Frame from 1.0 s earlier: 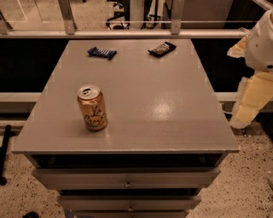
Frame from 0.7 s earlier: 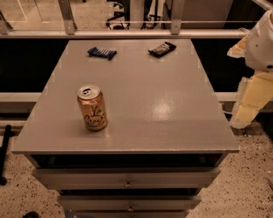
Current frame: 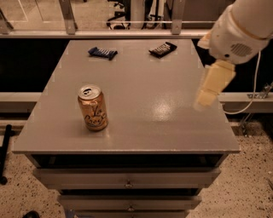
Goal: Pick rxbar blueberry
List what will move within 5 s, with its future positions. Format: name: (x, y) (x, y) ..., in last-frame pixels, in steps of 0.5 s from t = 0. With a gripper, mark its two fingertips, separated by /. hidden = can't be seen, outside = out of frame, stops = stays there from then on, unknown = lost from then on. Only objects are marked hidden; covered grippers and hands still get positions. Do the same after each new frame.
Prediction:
robot gripper: (199, 108)/(199, 44) (174, 95)/(178, 35) (150, 81)/(157, 26) (122, 62)/(137, 18) (121, 63)/(136, 19) (109, 60)/(123, 24) (102, 59)/(116, 29) (97, 59)/(112, 32) (92, 59)/(109, 35) (97, 57)/(104, 46) (100, 55)/(104, 48)

